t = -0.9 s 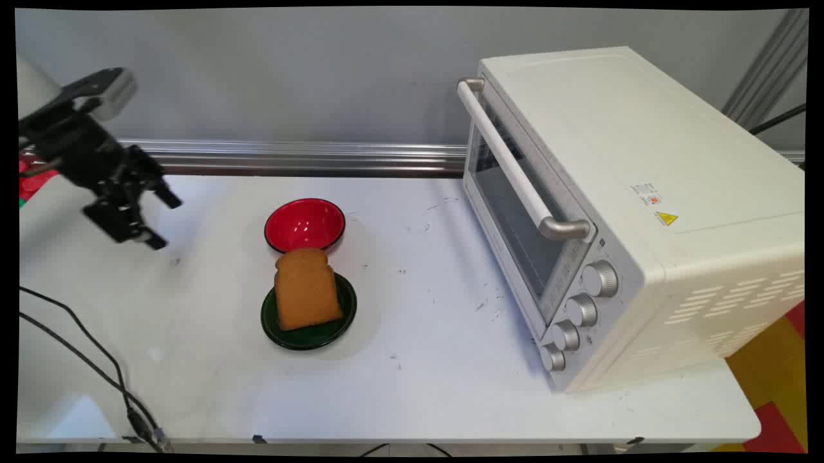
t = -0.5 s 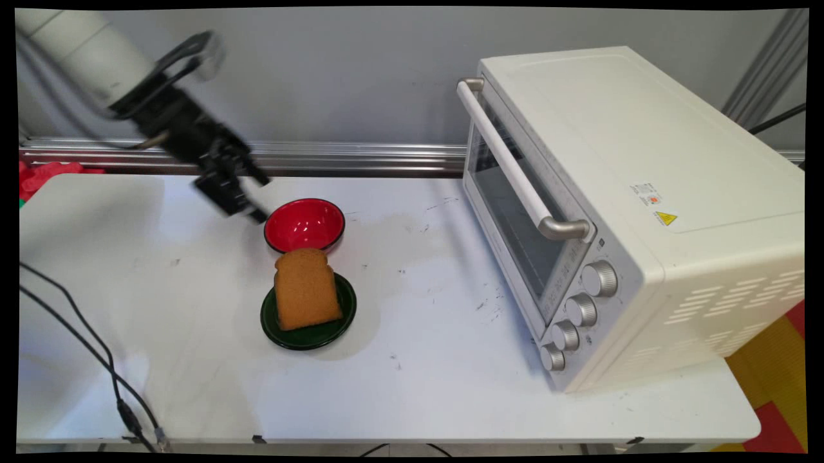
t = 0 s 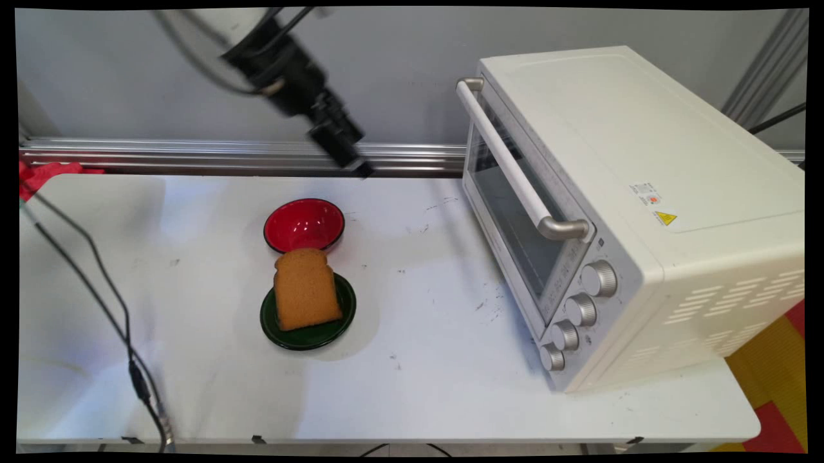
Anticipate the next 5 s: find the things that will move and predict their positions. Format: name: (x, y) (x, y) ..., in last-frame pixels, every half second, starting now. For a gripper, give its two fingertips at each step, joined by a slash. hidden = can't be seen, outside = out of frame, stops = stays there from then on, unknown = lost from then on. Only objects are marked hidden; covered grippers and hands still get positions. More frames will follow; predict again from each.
toaster oven door with handle: (518, 199) (518, 199) (518, 199) (518, 199) (518, 199) (517, 200) (512, 204) (506, 207) (482, 213) (465, 223) (448, 237)
black robot gripper: (366, 172)/(359, 138) (446, 131)/(436, 105) (469, 123)/(458, 97) (488, 116)/(476, 92) (503, 119)/(490, 94) (509, 130)/(497, 105) (500, 143)/(488, 117) (489, 156)/(478, 129) (454, 176)/(446, 148) (429, 197)/(423, 168) (404, 219)/(398, 189)

